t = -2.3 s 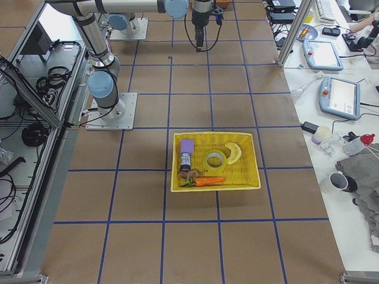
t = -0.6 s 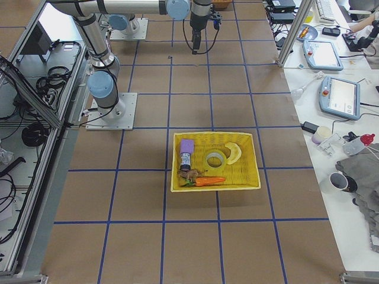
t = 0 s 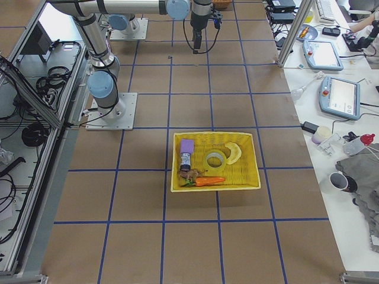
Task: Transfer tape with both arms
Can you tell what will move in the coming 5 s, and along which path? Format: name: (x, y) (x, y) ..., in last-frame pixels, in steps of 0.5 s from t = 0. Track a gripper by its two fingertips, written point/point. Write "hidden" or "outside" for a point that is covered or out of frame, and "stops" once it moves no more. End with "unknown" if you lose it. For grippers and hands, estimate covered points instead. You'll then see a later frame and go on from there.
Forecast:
yellow tape roll: (215, 161) (215, 161) (215, 161) (215, 161) (215, 161) (215, 161) (215, 161) (218, 139) (221, 110) (220, 80) (217, 67)
robot's right gripper: (195, 42)/(195, 53) (207, 47)/(209, 58) (217, 87)/(217, 100) (221, 130)/(219, 145) (218, 140)/(216, 155) (217, 143)/(214, 156) (215, 150)/(214, 156) (217, 145)/(217, 148) (222, 107)/(222, 110) (221, 69)/(220, 72) (220, 54)/(219, 56)

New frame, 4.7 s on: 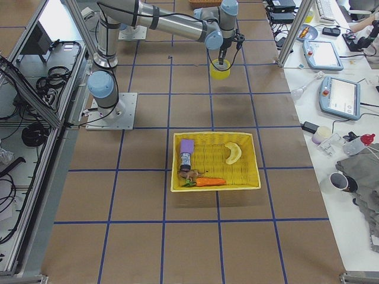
yellow tape roll: (220, 70) (216, 65) (212, 60) (211, 61) (211, 61) (211, 61) (212, 60) (214, 52) (217, 44) (219, 37) hidden
robot's left gripper: outside outside outside outside outside/(211, 1) (202, 25)/(212, 30) (199, 50)/(211, 55) (203, 58)/(209, 61) (211, 48)/(213, 50) (217, 18)/(218, 20) outside
robot's right gripper: (221, 62)/(221, 64) (218, 53)/(217, 56) (215, 53)/(214, 56) (218, 49)/(215, 54) (225, 47)/(221, 57) (216, 47)/(214, 58) (213, 39)/(211, 50) (211, 37)/(209, 49) (205, 38)/(204, 49) (204, 38)/(203, 49) (204, 41)/(203, 51)

